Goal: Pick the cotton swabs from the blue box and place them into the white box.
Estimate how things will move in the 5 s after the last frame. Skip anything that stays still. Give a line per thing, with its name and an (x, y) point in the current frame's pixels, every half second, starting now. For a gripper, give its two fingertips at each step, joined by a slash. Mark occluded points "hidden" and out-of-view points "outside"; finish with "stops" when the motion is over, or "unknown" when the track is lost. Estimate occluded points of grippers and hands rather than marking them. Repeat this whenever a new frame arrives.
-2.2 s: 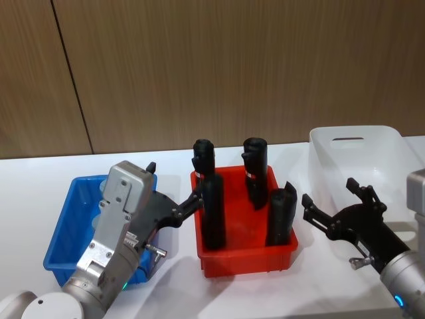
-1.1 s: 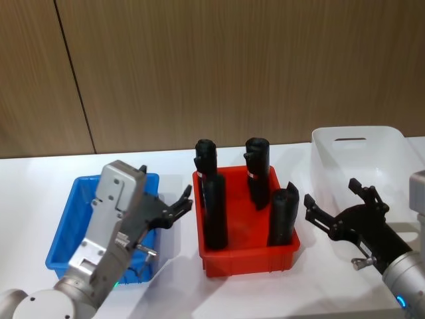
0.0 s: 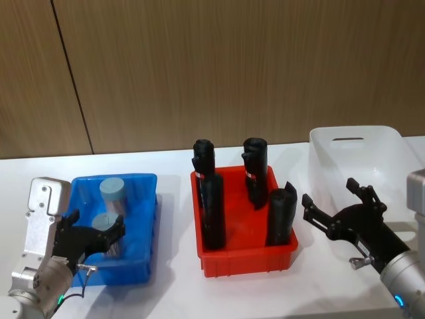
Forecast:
cotton swab jar with blue lid: (109, 236) (109, 236) (109, 235) (109, 234) (109, 232) (110, 215) (125, 200) (150, 200) (176, 204) (194, 219) (196, 222)
robot's left gripper: (78, 217)/(119, 223) (78, 225)/(117, 229) (83, 226)/(120, 230) (90, 229)/(120, 232) (94, 227)/(118, 230) (96, 209)/(121, 213) (112, 191)/(136, 199) (136, 186)/(158, 199) (165, 191)/(183, 209) (186, 204)/(201, 227) (188, 206)/(203, 229)

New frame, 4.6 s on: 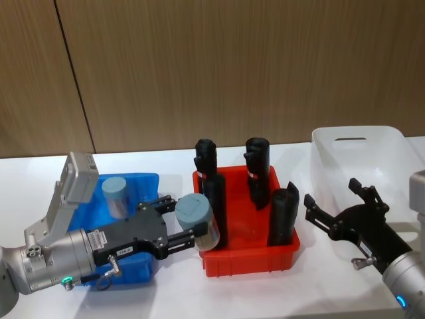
robot's right gripper: (305, 196)/(348, 181) (305, 196)/(348, 181) (299, 205)/(339, 187) (281, 227)/(316, 201) (255, 248)/(283, 217) (231, 251)/(257, 219) (211, 249)/(236, 215) (198, 245)/(224, 210) (187, 250)/(213, 214) (181, 245)/(208, 210) (175, 243)/(203, 207)

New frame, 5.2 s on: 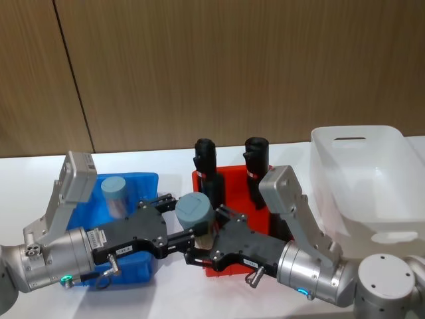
cotton swab jar with blue lid: (197, 221) (196, 221) (195, 221) (222, 212) (263, 199) (322, 180) (369, 163) (382, 161) (355, 181) (340, 194) (344, 194)
robot's left gripper: (189, 204)/(203, 228) (189, 205)/(203, 228) (184, 199)/(206, 235) (184, 199)/(206, 235) (184, 199)/(206, 235) (184, 199)/(206, 235) (184, 199)/(206, 235) (184, 199)/(206, 235) (184, 199)/(206, 235) (184, 196)/(209, 229) (182, 190)/(212, 220)
robot's right gripper: (175, 243)/(200, 210) (176, 239)/(193, 215) (175, 239)/(192, 215) (194, 231)/(212, 209) (242, 212)/(261, 193) (301, 190)/(322, 174) (347, 170)/(370, 157) (367, 165)/(390, 155) (365, 167)/(400, 154) (356, 171)/(392, 158) (333, 182)/(371, 168)

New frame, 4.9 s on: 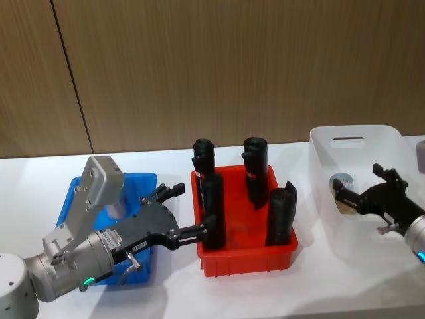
robot's left gripper: (182, 191)/(212, 221) (178, 185)/(211, 212) (170, 178)/(207, 203) (159, 172)/(200, 193) (153, 170)/(197, 189) stops
robot's right gripper: (336, 181)/(373, 167) (317, 191)/(356, 175) (305, 196)/(348, 181) (305, 196)/(348, 181) (305, 196)/(348, 181) (304, 198)/(346, 182) (289, 209)/(329, 191) (270, 215)/(307, 195) (259, 215)/(294, 195) (261, 211)/(294, 193) (269, 206)/(287, 196)

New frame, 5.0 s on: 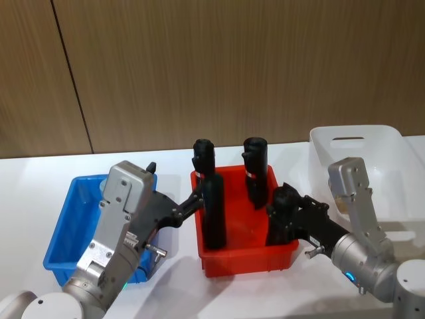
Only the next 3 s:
black roll of bags: (282, 217) (278, 209) (302, 167) (331, 147) (363, 141) (377, 160) (384, 176)
robot's right gripper: (268, 206)/(288, 195) (267, 191)/(284, 181) (283, 147)/(302, 137) (328, 111)/(350, 102) (357, 114)/(378, 106) (367, 137)/(388, 130) (365, 147)/(402, 136)

